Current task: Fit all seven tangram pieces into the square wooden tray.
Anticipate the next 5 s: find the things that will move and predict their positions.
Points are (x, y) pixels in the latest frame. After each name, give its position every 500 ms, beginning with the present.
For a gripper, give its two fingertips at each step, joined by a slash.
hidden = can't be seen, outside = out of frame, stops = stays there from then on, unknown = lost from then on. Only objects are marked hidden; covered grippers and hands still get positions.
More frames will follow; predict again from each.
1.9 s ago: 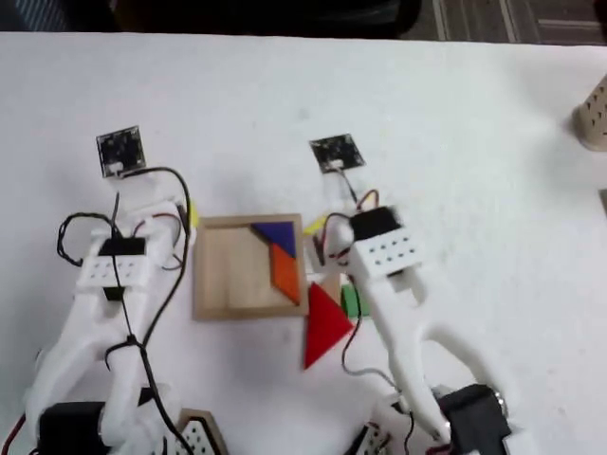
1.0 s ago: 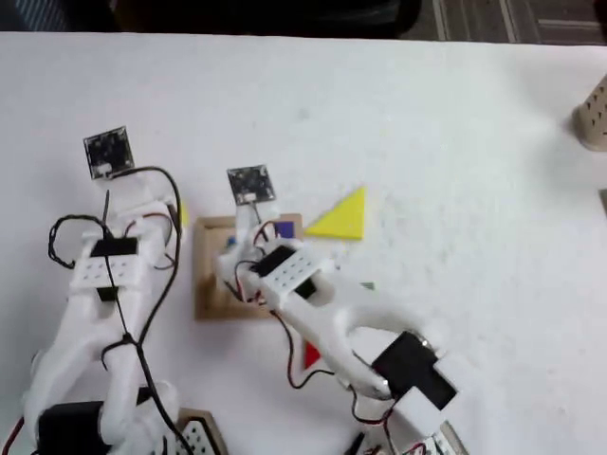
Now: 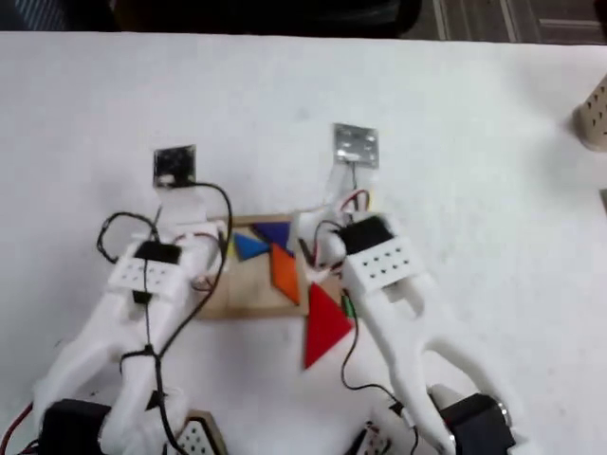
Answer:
blue triangle: (249, 246) hidden hidden hidden hidden hidden hidden (246, 273) (246, 273) (252, 268) (262, 255)
left gripper: (214, 244)/(228, 245) (246, 248)/(257, 251) (254, 254)/(266, 258) (255, 264)/(267, 269) (249, 262)/(261, 265) (243, 259)/(255, 261) (240, 268)/(251, 270) (226, 274)/(237, 276) (223, 273)/(234, 275) (232, 266)/(243, 267) (241, 256)/(253, 257)

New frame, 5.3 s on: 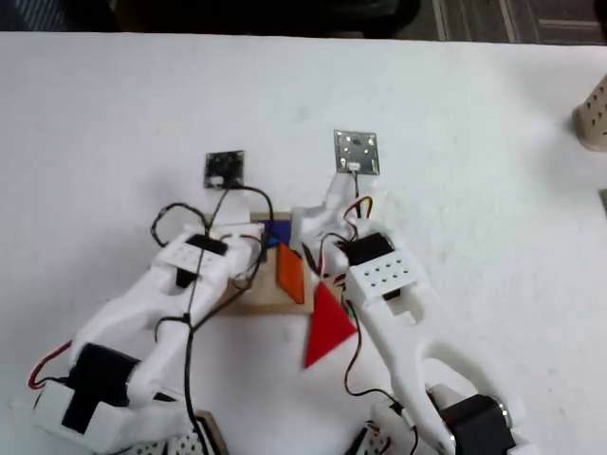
blue triangle: (266, 244) (264, 244) hidden hidden hidden (241, 253) (255, 264) (256, 264) (261, 260) (266, 256) (270, 259)
left gripper: (245, 247)/(256, 248) (254, 231)/(267, 230) (259, 239)/(271, 239) (261, 243)/(273, 244) (247, 237)/(259, 236) (225, 241)/(237, 239) (245, 248)/(256, 248) (206, 238)/(218, 236) (231, 255)/(243, 257) (250, 267)/(262, 270) (245, 256)/(256, 258)

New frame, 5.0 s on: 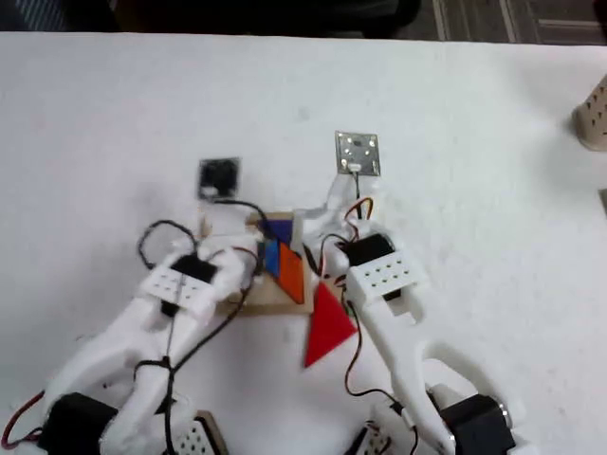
green square: (358, 300) (358, 300) (358, 300) (358, 300) (358, 300) hidden hidden hidden hidden hidden (257, 246)
left gripper: (245, 256)/(256, 258) (247, 257)/(258, 259) (239, 247)/(251, 248) (222, 239)/(234, 238) (204, 235)/(216, 233) (198, 234)/(211, 232) (185, 231)/(197, 227) (183, 232)/(195, 228) (181, 232)/(193, 228) (163, 223)/(174, 219) (142, 222)/(154, 216)
right gripper: (299, 221)/(321, 217) (299, 221)/(321, 217) (301, 223)/(322, 219) (312, 250)/(336, 245) (333, 294)/(363, 286) (343, 300)/(373, 292) (347, 298)/(377, 290) (353, 293)/(381, 287) (358, 288)/(384, 283) (335, 277)/(361, 270) (263, 262)/(286, 245)

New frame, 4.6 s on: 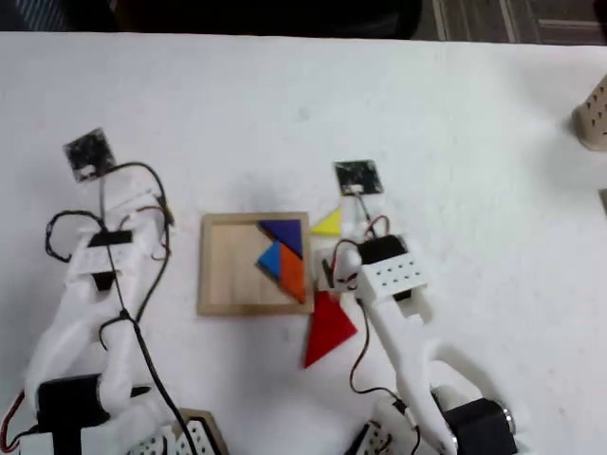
left gripper: (158, 221)/(170, 216) (138, 222)/(150, 216) (138, 222)/(150, 216) (164, 226)/(175, 223) (196, 232)/(207, 231) (228, 238)/(239, 239) (238, 243)/(249, 247) (234, 242)/(245, 245) (227, 238)/(238, 240) (219, 234)/(230, 236) (207, 233)/(218, 234)
right gripper: (329, 275)/(355, 266) (247, 259)/(268, 240) (236, 255)/(257, 236) (270, 264)/(292, 246) (316, 277)/(339, 261) (361, 289)/(386, 275) (364, 292)/(389, 278) (361, 295)/(386, 280) (356, 297)/(381, 282) (352, 300)/(376, 284) (333, 296)/(357, 283)

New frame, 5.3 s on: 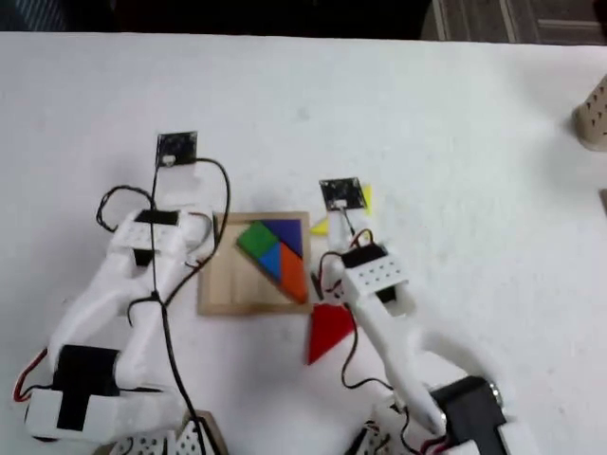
right gripper: (322, 294)/(346, 282) (328, 283)/(346, 274) (344, 268)/(364, 264) (357, 256)/(377, 256) (357, 258)/(376, 257) (358, 261)/(376, 259) (359, 264)/(377, 261) (384, 258)/(401, 258) (410, 250)/(427, 254) (403, 247)/(421, 247) (398, 245)/(418, 243)

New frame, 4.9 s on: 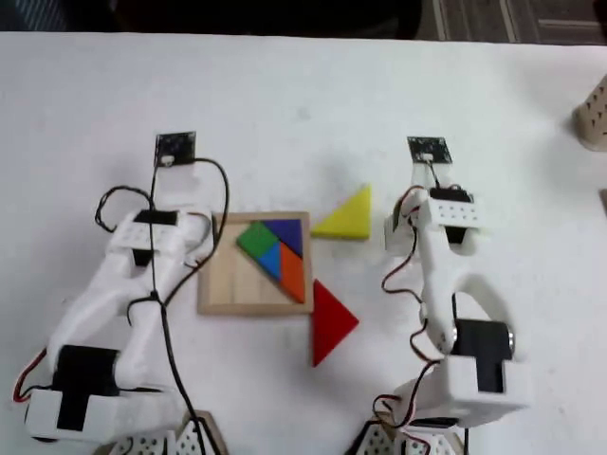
tan wooden triangle: hidden hidden hidden hidden hidden (411, 234) (411, 234) (411, 232) (405, 229) (350, 223) (239, 239)
left gripper: (199, 232)/(211, 233) (199, 232)/(211, 233) (199, 232)/(211, 233) (199, 232)/(211, 233) (199, 232)/(211, 233) (199, 232)/(211, 233) (198, 232)/(210, 233) (196, 232)/(208, 233) (187, 228)/(198, 229) (146, 219)/(158, 216) (106, 225)/(118, 221)
right gripper: (397, 246)/(417, 244) (398, 245)/(419, 243) (399, 244)/(421, 242) (399, 243)/(422, 240) (396, 238)/(421, 234) (394, 227)/(422, 226) (390, 224)/(419, 224) (395, 226)/(420, 226) (392, 224)/(414, 224) (338, 218)/(358, 213) (231, 244)/(247, 230)

